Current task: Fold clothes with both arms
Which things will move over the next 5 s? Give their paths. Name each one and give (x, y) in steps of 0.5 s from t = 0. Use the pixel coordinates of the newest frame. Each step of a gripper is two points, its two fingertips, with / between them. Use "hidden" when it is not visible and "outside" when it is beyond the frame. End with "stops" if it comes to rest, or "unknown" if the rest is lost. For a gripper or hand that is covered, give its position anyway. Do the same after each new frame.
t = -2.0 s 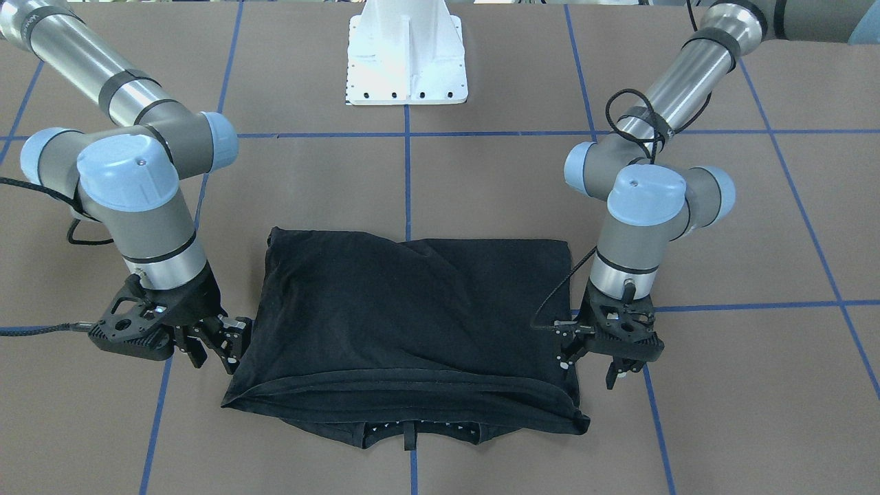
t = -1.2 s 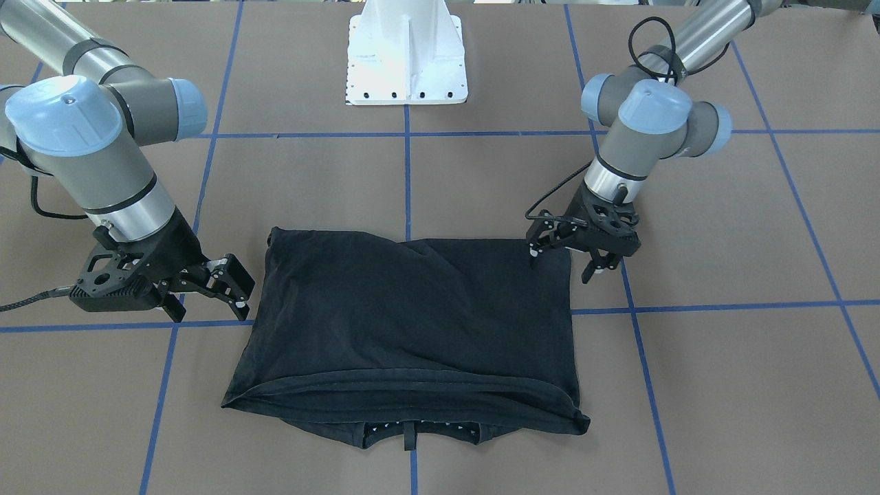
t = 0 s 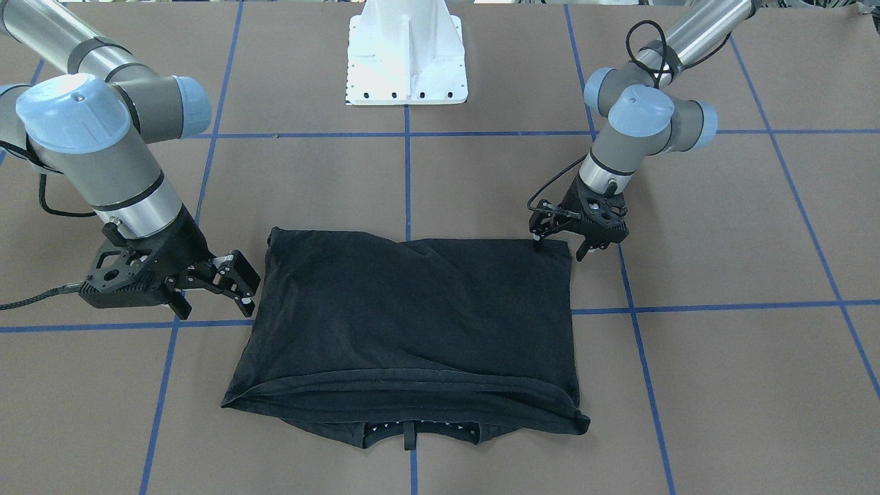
black folded shirt: (413, 334) (443, 336) (474, 338) (503, 340) (517, 349) (530, 358) stops
robot's left gripper: (577, 258)/(536, 248) (558, 256)/(547, 254) (566, 250)/(565, 249) (669, 315)/(668, 314) (714, 408)/(711, 407) (736, 421)/(700, 410) (753, 405)/(691, 383) stops
robot's right gripper: (250, 313)/(192, 315) (249, 313)/(191, 316) (253, 311)/(195, 314) (270, 304)/(213, 308) (279, 301)/(222, 305) (310, 312)/(254, 315) (389, 334)/(340, 329) (412, 332)/(370, 324) (412, 331)/(376, 325) (412, 331)/(378, 325) (414, 328)/(393, 325)

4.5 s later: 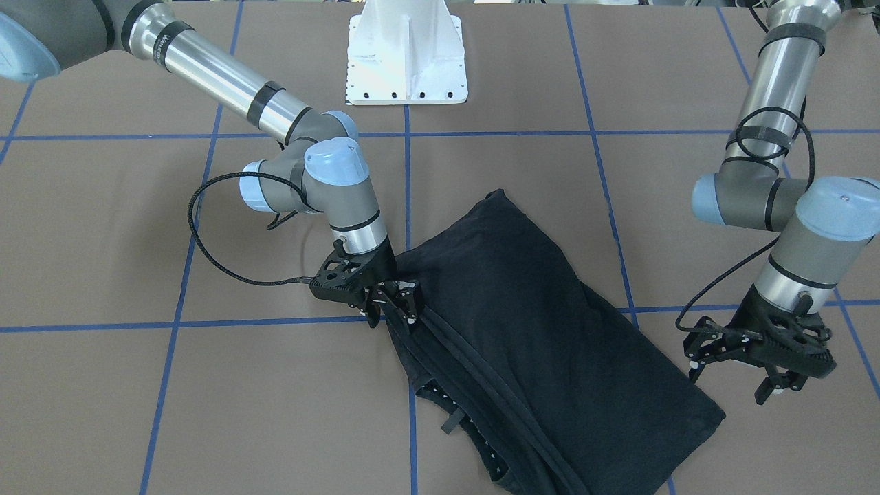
black folded shirt: (533, 360) (532, 357) (531, 354) (527, 349) (503, 329) (487, 316) stops
robot's left gripper: (754, 400)/(693, 380) (755, 400)/(694, 379) (756, 399)/(695, 379) (755, 399)/(694, 378) (753, 398)/(692, 378) (750, 398)/(690, 377) (750, 398)/(689, 377) (750, 398)/(689, 377) (750, 396)/(690, 375) (746, 336)/(689, 313) (749, 311)/(692, 290)
robot's right gripper: (412, 331)/(378, 325) (414, 328)/(393, 325) (413, 325)/(398, 323) (388, 297)/(387, 297) (388, 224)/(387, 224) (390, 206)/(389, 206) (396, 202)/(367, 204) (419, 182)/(370, 192) (430, 178)/(383, 195) (407, 181)/(362, 193) (430, 200)/(388, 211)

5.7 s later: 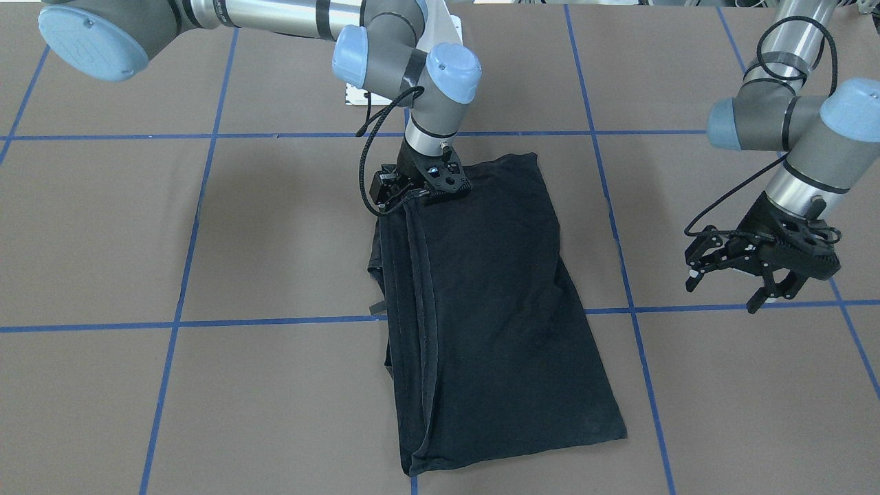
black folded shirt: (487, 316) (487, 316) (487, 316) (487, 316) (487, 316) (487, 316) (481, 312) (474, 306) (467, 301) stops
robot's left gripper: (746, 310)/(690, 290) (746, 310)/(690, 290) (746, 310)/(690, 290) (746, 311)/(690, 291) (745, 311)/(689, 291) (745, 312)/(688, 292) (745, 312)/(688, 292) (744, 312)/(688, 292) (744, 312)/(687, 292) (739, 307)/(683, 288) (663, 265)/(615, 252)
robot's right gripper: (422, 204)/(384, 212) (417, 200)/(384, 207) (418, 188)/(387, 196) (410, 191)/(387, 197) (406, 192)/(389, 196) (399, 192)/(395, 193) (389, 190)/(388, 190) (353, 179)/(353, 179) (371, 171)/(350, 176) (372, 188)/(325, 196) (358, 194)/(308, 204)

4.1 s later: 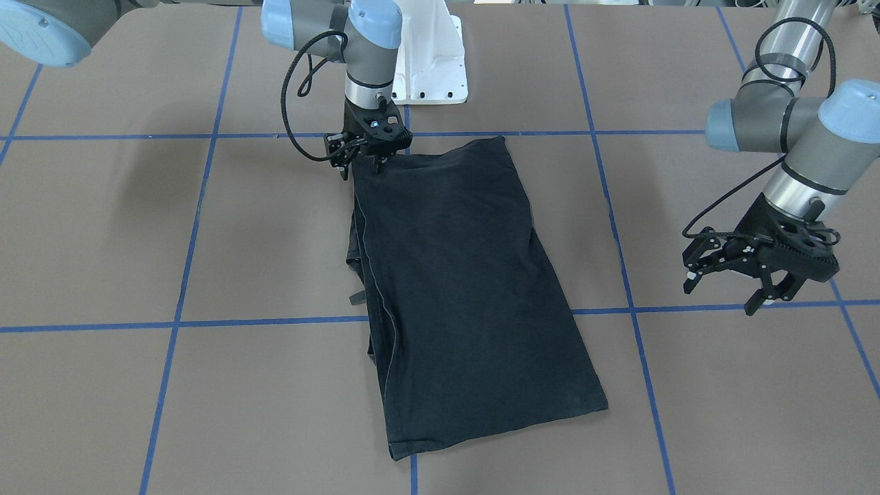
robot's left gripper: (744, 312)/(687, 292) (734, 303)/(678, 285) (644, 253)/(597, 242) (558, 177)/(518, 171) (526, 144)/(489, 140) (516, 148)/(485, 146) (509, 148)/(480, 146) (503, 147)/(480, 145) (491, 146)/(489, 146) stops
robot's right gripper: (374, 172)/(346, 178) (370, 190)/(322, 198) (356, 194)/(305, 204) (350, 190)/(300, 201) (349, 190)/(299, 201) (350, 190)/(300, 201) (350, 190)/(300, 201) (350, 190)/(299, 201) (352, 196)/(302, 204) (370, 209)/(326, 211) (382, 215)/(347, 216)

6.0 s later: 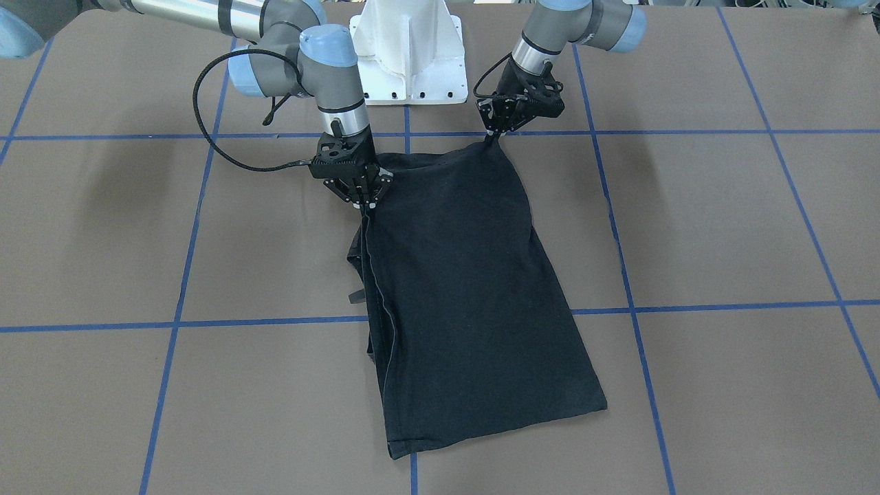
black folded shirt: (466, 300) (466, 296) (465, 290) (458, 277) (453, 278) (450, 291) (447, 306) (449, 325) (451, 342) (453, 352) (455, 358)
robot's left gripper: (490, 145)/(489, 145) (488, 144)/(487, 144) (481, 132)/(480, 132) (479, 123)/(478, 122) (489, 145)/(488, 145) (512, 186)/(510, 186) (533, 240)/(532, 240) (545, 282)/(543, 282) (548, 318)/(546, 318) (554, 360)/(553, 361) (565, 375)/(564, 375)
robot's right gripper: (370, 218)/(368, 218) (371, 213)/(369, 213) (383, 188)/(381, 188) (384, 172)/(382, 173) (380, 186)/(378, 186) (371, 206)/(368, 206) (364, 232)/(361, 232) (374, 273)/(371, 273) (374, 309)/(371, 309) (380, 330)/(377, 330) (384, 352)/(381, 351)

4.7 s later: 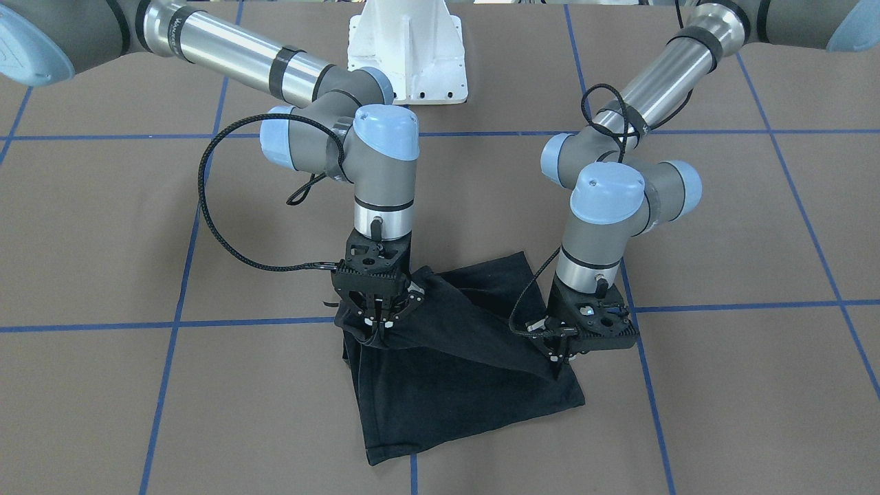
robot's left gripper: (558, 368)/(557, 368) (570, 378)/(568, 378) (604, 379)/(563, 376) (646, 347)/(590, 332) (656, 336)/(600, 318) (657, 335)/(602, 317) (658, 335)/(602, 318) (659, 332)/(604, 314) (664, 316)/(609, 298) (671, 301)/(616, 282) (674, 297)/(619, 278)
robot's right gripper: (381, 337)/(378, 337) (387, 358)/(384, 357) (408, 367)/(387, 364) (443, 331)/(381, 328) (464, 308)/(410, 304) (454, 318)/(445, 317) (457, 317)/(457, 317) (456, 326)/(456, 326) (436, 381)/(436, 381) (409, 436)/(409, 436) (428, 439)/(428, 439)

